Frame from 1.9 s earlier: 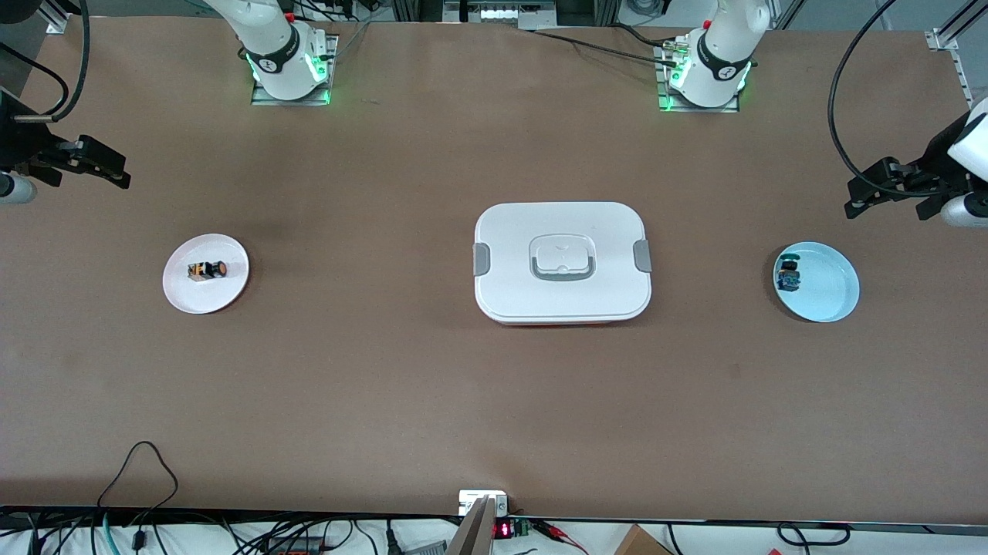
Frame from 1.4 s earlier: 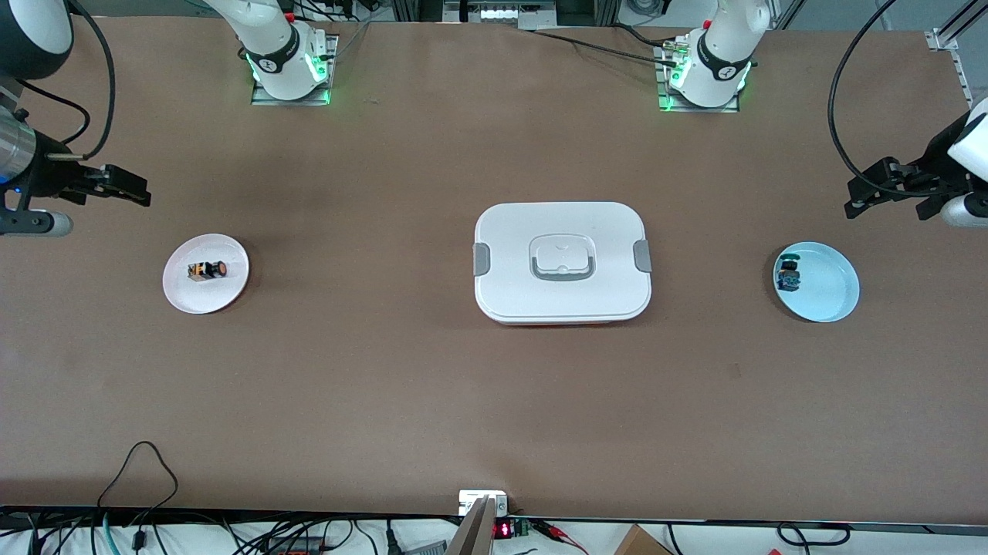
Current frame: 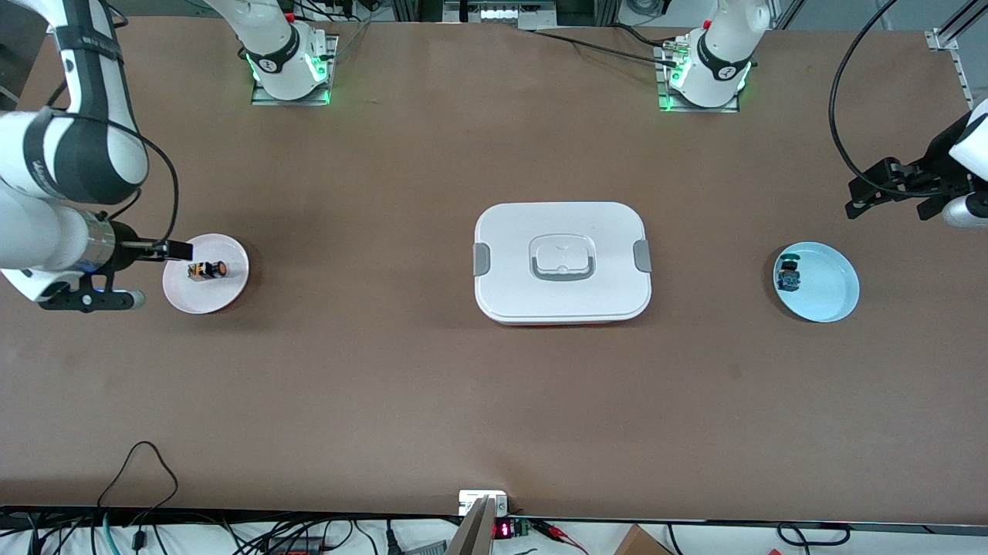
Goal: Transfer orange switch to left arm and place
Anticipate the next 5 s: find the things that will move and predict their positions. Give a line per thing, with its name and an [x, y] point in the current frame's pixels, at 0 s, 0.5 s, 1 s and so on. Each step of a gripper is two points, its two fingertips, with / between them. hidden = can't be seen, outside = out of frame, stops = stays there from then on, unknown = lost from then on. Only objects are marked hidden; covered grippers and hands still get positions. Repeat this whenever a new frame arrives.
orange and black switch: [207, 270] [207, 270] [207, 270] [207, 270] [207, 270] [204, 267] [195, 262] [173, 260] [185, 243] [266, 219] [363, 201]
robot's left gripper: [850, 213]/[916, 215] [851, 213]/[917, 215] [851, 213]/[918, 215] [852, 213]/[918, 215] [852, 213]/[918, 215] [852, 214]/[918, 215] [851, 214]/[917, 215] [851, 214]/[917, 215] [836, 218]/[900, 221] [848, 191]/[914, 195] [830, 178]/[841, 200]
robot's right gripper: [134, 253]/[186, 254] [165, 272]/[210, 273] [168, 278]/[211, 276] [186, 275]/[226, 271] [186, 275]/[226, 270] [192, 274]/[222, 270] [181, 268]/[212, 263] [160, 271]/[195, 262] [166, 262]/[206, 243] [256, 243]/[282, 205] [380, 217]/[388, 168]

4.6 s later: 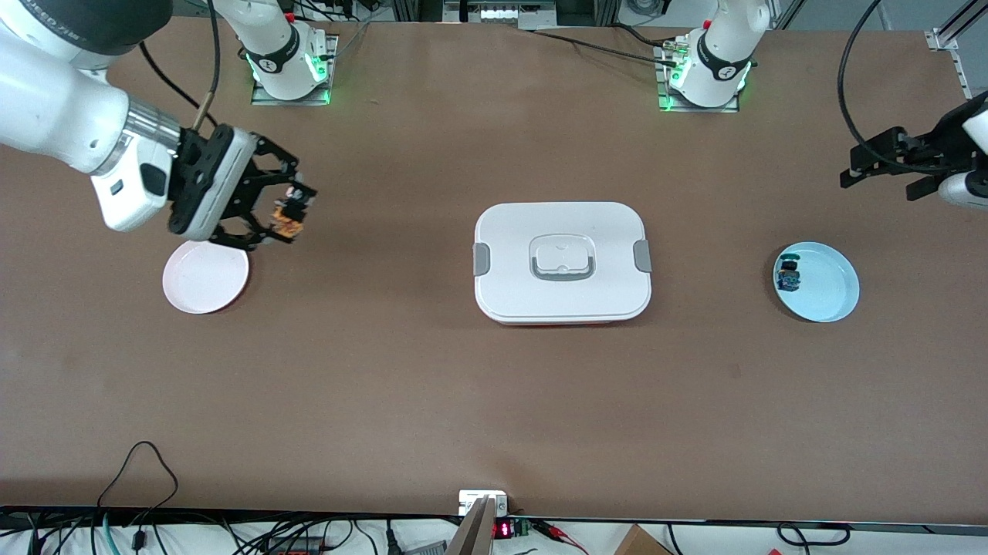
orange and black switch: [290, 214] [385, 197] [454, 195] [503, 199] [525, 200] [525, 199] [525, 199] [526, 199] [573, 209] [626, 219] [776, 244]
robot's left gripper: [844, 184]/[906, 195] [822, 190]/[816, 207] [699, 204]/[691, 213] [570, 187]/[579, 198] [535, 180]/[548, 187] [518, 185]/[532, 190] [516, 190]/[528, 194] [518, 192]/[524, 194] [534, 202]/[539, 204] [614, 216]/[619, 217] [762, 241]/[774, 245]
robot's right gripper: [284, 238]/[306, 197] [396, 220]/[402, 171] [469, 218]/[469, 167] [522, 222]/[526, 170] [535, 222]/[541, 171] [535, 218]/[541, 167] [535, 217]/[541, 165] [536, 216]/[543, 165] [527, 227]/[536, 161] [501, 242]/[514, 176] [441, 256]/[448, 192]

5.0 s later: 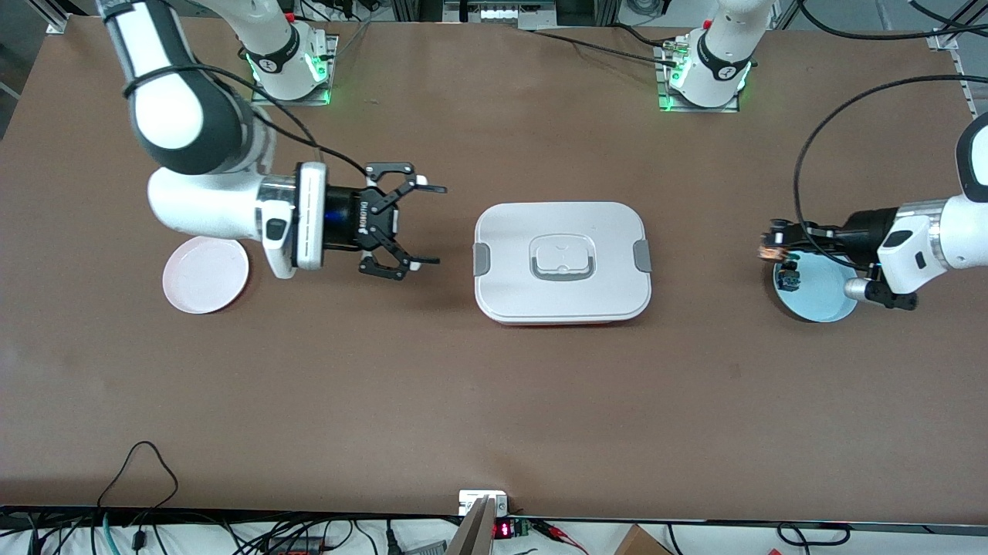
orange and black switch: [775, 244] [842, 267] [856, 282] [840, 290] stops
robot's left gripper: [761, 241]/[773, 244] [850, 268]/[868, 273] [851, 285]/[868, 290] [833, 293]/[850, 298] [828, 287]/[844, 291] [831, 289]/[858, 295] [853, 301]/[905, 312] [911, 295]/[975, 301] [916, 287]/[983, 294] [901, 284]/[971, 292] [886, 277]/[961, 285]
robot's right gripper: [442, 256]/[448, 192] [372, 231]/[375, 171] [334, 229]/[353, 190] [259, 230]/[299, 207] [163, 194]/[217, 189] [79, 203]/[142, 203] [80, 235]/[139, 234] [95, 227]/[153, 232] [94, 223]/[151, 224] [95, 215]/[152, 215] [92, 207]/[150, 207]

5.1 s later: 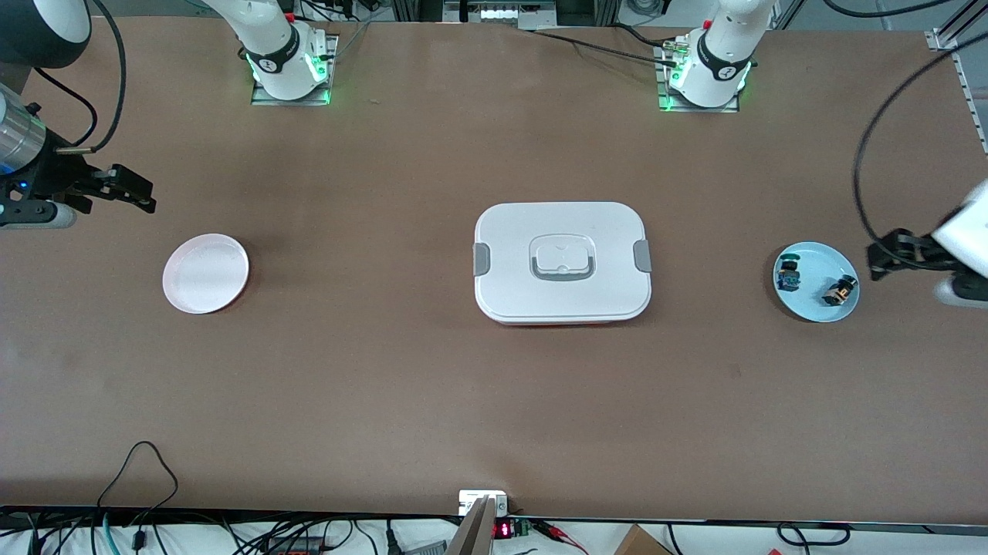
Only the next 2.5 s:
robot's left gripper: [871, 273]/[946, 280] [857, 251]/[917, 249] [848, 224]/[909, 225] [852, 220]/[914, 221] [846, 240]/[907, 240] [840, 239]/[904, 242]

